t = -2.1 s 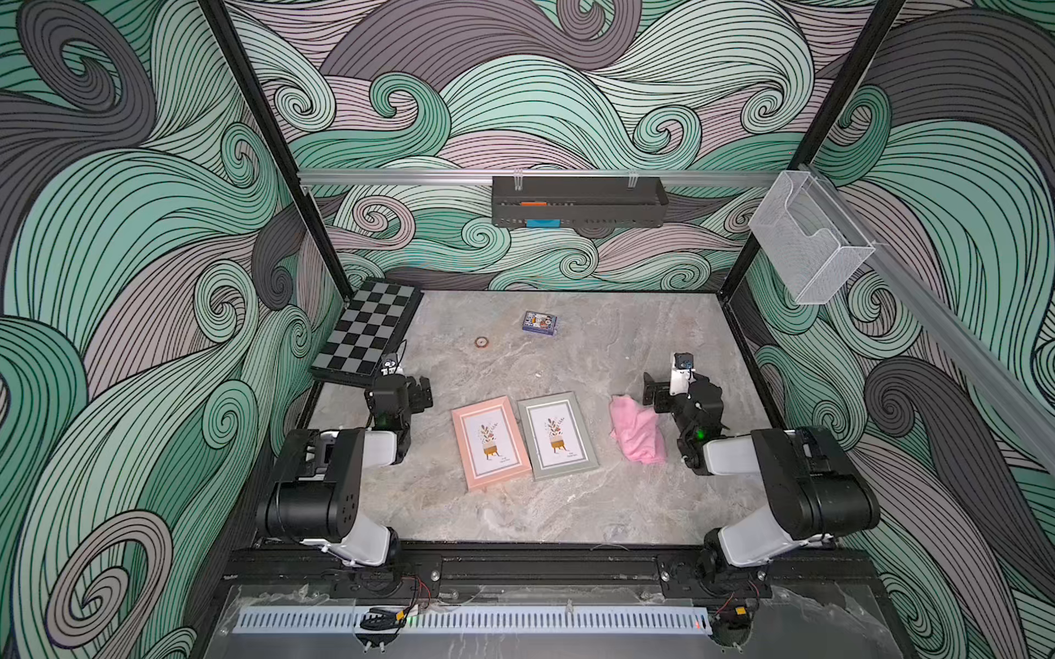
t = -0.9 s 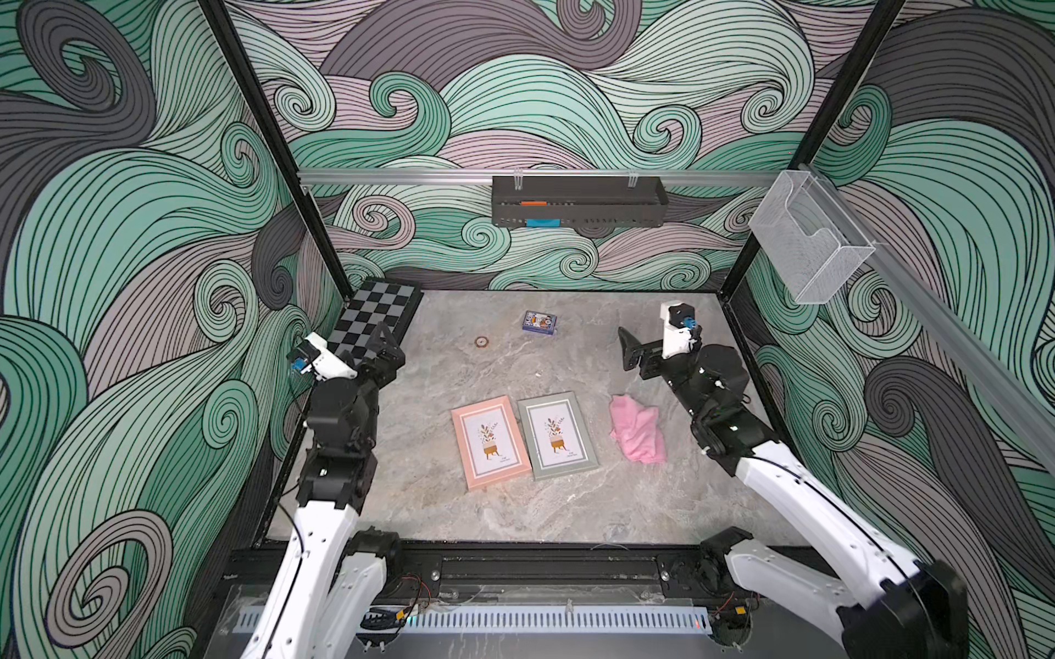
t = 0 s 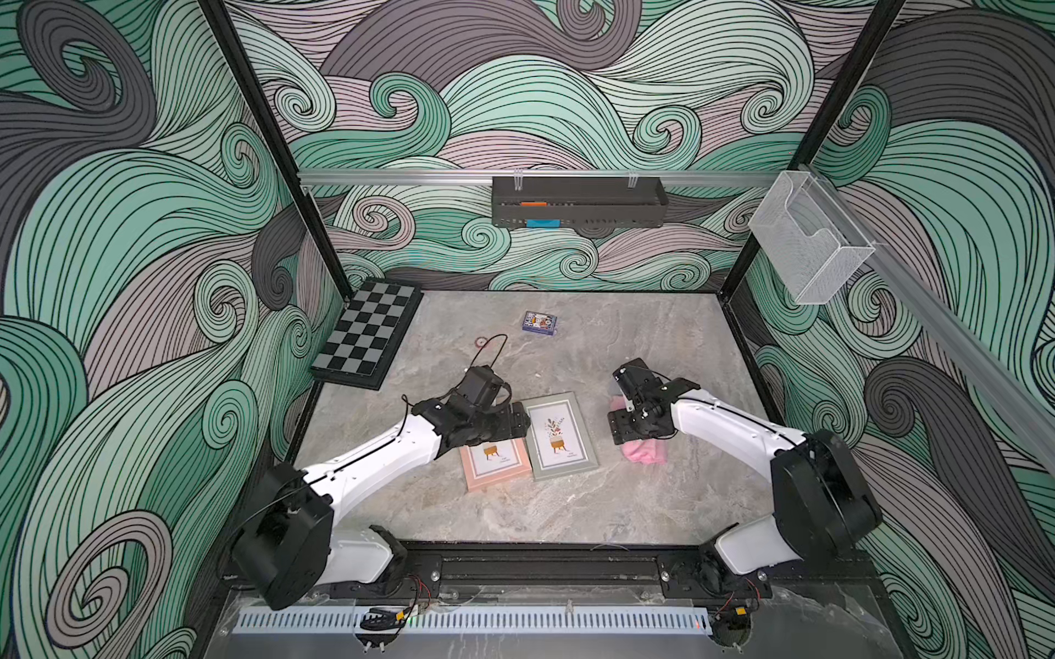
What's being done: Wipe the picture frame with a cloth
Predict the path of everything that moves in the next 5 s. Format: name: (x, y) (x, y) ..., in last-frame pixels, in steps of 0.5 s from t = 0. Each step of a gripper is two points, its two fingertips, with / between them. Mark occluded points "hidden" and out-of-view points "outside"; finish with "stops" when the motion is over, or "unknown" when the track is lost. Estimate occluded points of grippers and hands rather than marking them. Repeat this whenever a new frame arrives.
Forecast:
pink cloth: (636, 430) (636, 430) (639, 425) (637, 416) (606, 411) (540, 392) (584, 392) (569, 402) (595, 410) (600, 461) (589, 416)
robot's left gripper: (494, 428)/(529, 422) (510, 420)/(545, 415) (526, 415)/(560, 412) (524, 428)/(557, 426) (530, 430)/(549, 429) (537, 435)/(544, 435) (539, 434)/(548, 433) stops
robot's right gripper: (615, 432)/(649, 426) (620, 428)/(639, 426) (634, 425)/(636, 425) (636, 405)/(638, 405) (605, 402)/(606, 402) (532, 394)/(533, 394) (579, 390)/(581, 390) (560, 400)/(562, 400) (585, 400)/(587, 400) (602, 456)/(604, 455) (587, 429)/(588, 429)

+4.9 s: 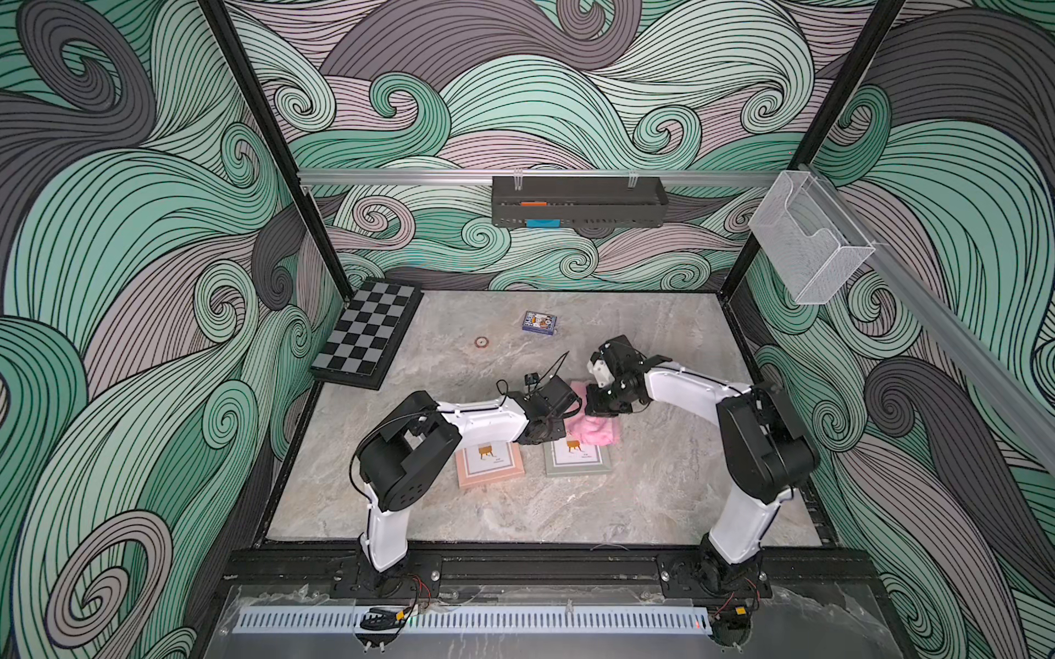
pink cloth: (590, 417) (582, 412) (581, 442) (575, 445) (576, 480) (589, 473) (616, 454) (602, 425) (572, 409) (564, 399) (557, 399)
grey-green picture frame: (574, 435) (575, 435) (575, 434) (574, 427) (569, 413) stops
robot's left gripper: (542, 431)/(551, 429) (543, 430)/(552, 429) (542, 429)/(552, 427) (538, 423)/(547, 420) (537, 414)/(546, 411) (535, 415)/(544, 413) (516, 424)/(550, 417) (534, 421)/(563, 414) (557, 428)/(577, 418) (561, 434)/(582, 423) (561, 423)/(571, 418)
robot's right gripper: (587, 413)/(589, 413) (573, 406)/(575, 406) (576, 426)/(578, 426) (585, 442)/(587, 442) (564, 484)/(565, 483) (595, 468)/(597, 468) (622, 448)/(624, 448) (603, 419)/(605, 419) (575, 400)/(576, 401) (563, 391)/(564, 392) (560, 393)/(561, 394)

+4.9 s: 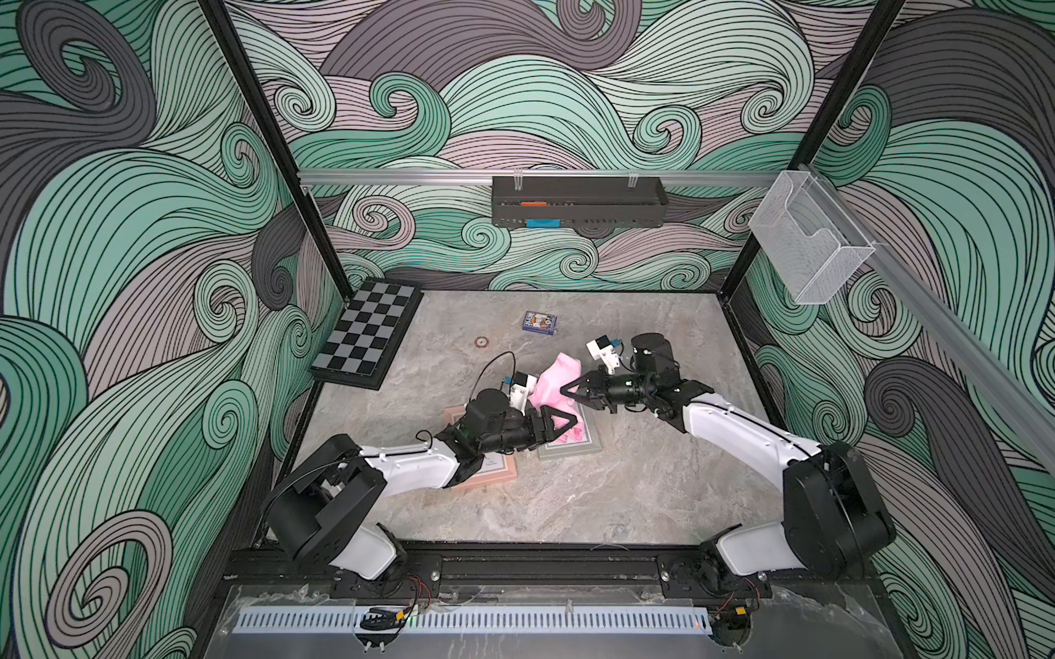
pink cloth: (559, 397) (552, 404) (529, 405) (534, 393) (549, 376) (557, 374) (563, 376) (570, 378) (572, 379) (544, 379) (539, 428)
robot's left gripper: (561, 428)/(576, 421) (563, 423)/(565, 422) (541, 424)/(543, 423) (526, 426)/(529, 426) (543, 399)/(547, 398) (578, 387)/(581, 386) (581, 394)/(584, 394) (576, 396)/(579, 396) (563, 400)/(566, 400) (533, 399)/(536, 398) (528, 452)/(532, 451)
robot's right gripper: (561, 391)/(562, 392) (556, 401)/(557, 402) (564, 388)/(581, 393) (578, 416)/(598, 414) (591, 424)/(602, 423) stops

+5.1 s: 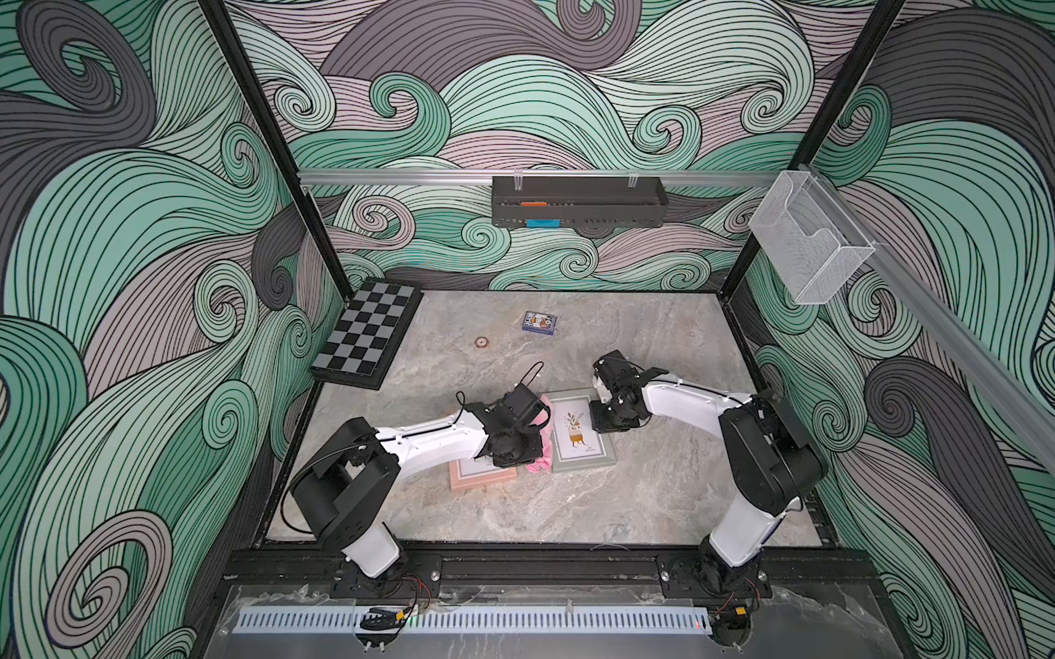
pink cloth: (537, 438) (537, 409) (551, 465) (562, 431) (569, 452) (570, 422) (585, 449) (577, 426) (594, 479) (585, 476) (545, 471)
robot's left gripper: (531, 455)/(534, 454) (538, 424)/(542, 424) (548, 481)/(552, 481) (573, 413)/(576, 413) (560, 467)/(563, 467) (567, 432)/(571, 431) (582, 462)/(586, 462) (581, 440)/(584, 439) (598, 504)/(602, 504) (586, 503)/(589, 503) (517, 481)/(521, 481)

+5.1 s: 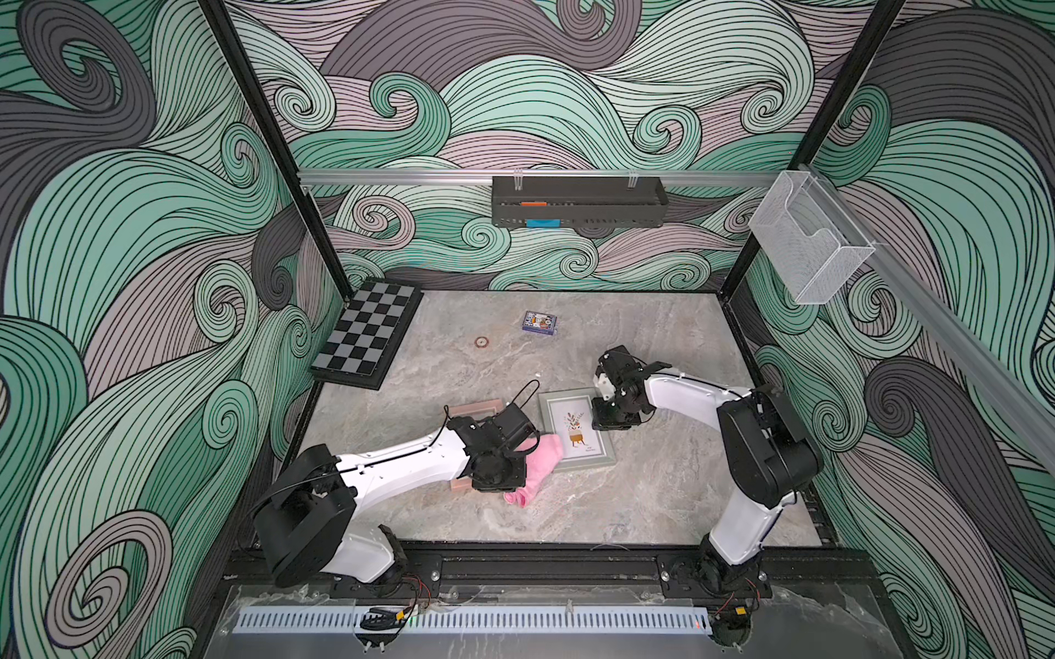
pink cloth: (534, 470) (518, 432) (523, 403) (530, 409) (522, 413) (506, 403) (507, 398) (509, 397) (513, 389) (516, 390) (506, 401)
robot's left gripper: (512, 484)/(516, 484) (516, 446)/(520, 446) (530, 419)/(533, 418) (535, 425)/(537, 425) (532, 428)/(534, 428) (511, 418)/(514, 418) (516, 418)/(518, 418) (520, 416)/(522, 416) (497, 420)/(510, 419) (440, 450)/(469, 441) (437, 453)/(462, 443)
robot's right gripper: (594, 427)/(603, 427) (592, 424)/(606, 423) (552, 417)/(569, 414) (533, 399)/(547, 398) (522, 398)/(529, 400) (526, 400)/(535, 403) (514, 389)/(517, 401) (502, 393)/(504, 402) (498, 388)/(499, 388) (515, 406)/(517, 405) (498, 402)/(500, 400)

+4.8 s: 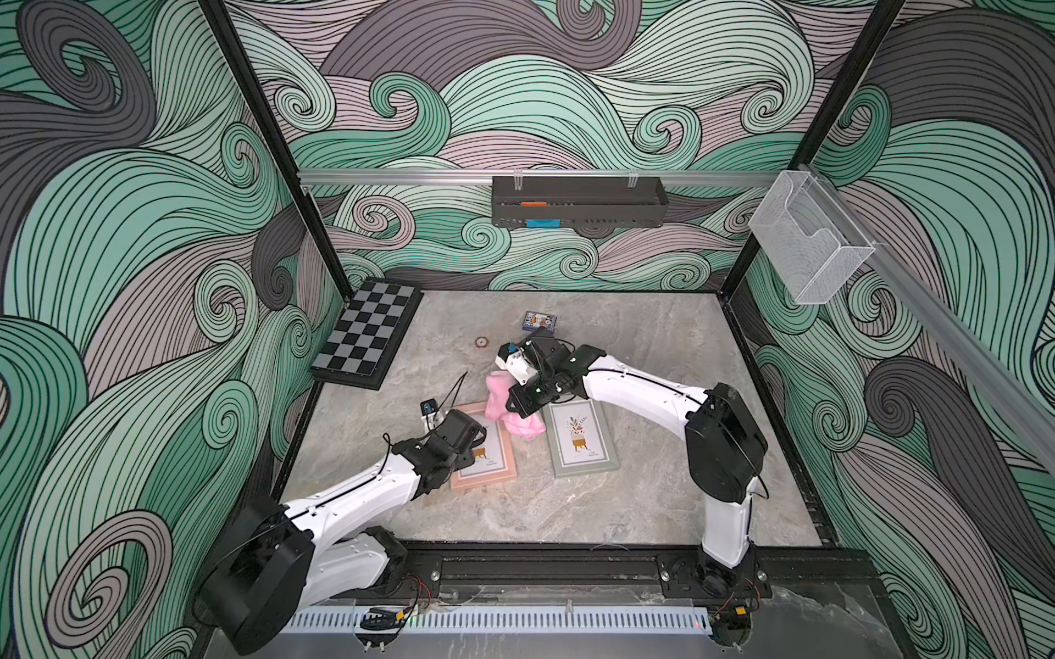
pink cloth: (514, 404) (496, 398) (473, 401) (481, 407) (485, 410) (493, 413) (508, 404) (531, 422) (538, 450) (538, 468) (518, 453)
robot's left gripper: (436, 454)/(463, 445) (448, 447)/(463, 441) (455, 453)/(466, 449) (454, 460)/(464, 456) (459, 461)/(470, 457) (466, 458)/(476, 455) (460, 464)/(471, 461) (461, 457)/(472, 454) (465, 452)/(476, 448) stops
robot's right gripper: (509, 407)/(511, 406) (490, 405)/(492, 404) (470, 401)/(472, 399) (471, 411)/(472, 409) (496, 405)/(498, 403) (482, 419)/(484, 418) (512, 397)/(514, 396) (534, 436)/(536, 434) (537, 458)/(539, 457) (519, 425)/(521, 423) (522, 456)/(524, 455)

